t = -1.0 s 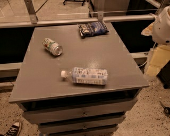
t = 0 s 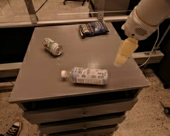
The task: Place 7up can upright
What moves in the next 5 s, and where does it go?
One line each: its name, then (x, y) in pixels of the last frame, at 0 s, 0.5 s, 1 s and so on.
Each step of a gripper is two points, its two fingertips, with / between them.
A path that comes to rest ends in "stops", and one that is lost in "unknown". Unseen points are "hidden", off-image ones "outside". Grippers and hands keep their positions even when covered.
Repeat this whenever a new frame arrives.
7up can: (52, 47) (52, 47) (52, 47) (52, 47) (52, 47) (53, 47) (54, 46) (55, 46) (54, 45) (55, 41) (58, 36)
robot gripper with yellow fingers: (117, 65)/(122, 28) (91, 58)/(100, 27) (76, 55)/(86, 27) (65, 52)/(76, 27) (51, 49)/(64, 28) (43, 48)/(56, 30) (45, 49)/(58, 35) (48, 49)/(59, 39) (48, 49)/(59, 39) (48, 43)/(58, 35) (49, 37)/(59, 29)

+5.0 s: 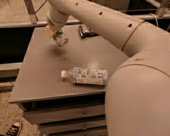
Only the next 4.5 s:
7up can: (58, 36) (65, 33) (73, 30) (76, 30) (74, 30) (77, 36) (80, 41) (83, 45) (86, 48) (86, 48)
robot gripper with yellow fingers: (49, 37)/(59, 29) (56, 33)/(65, 24) (62, 29)/(71, 19) (66, 29)/(74, 18) (64, 29)/(73, 18) (67, 35)/(75, 24) (71, 40)/(78, 28) (75, 44)/(81, 31) (78, 49)/(85, 35) (83, 57)/(95, 31)

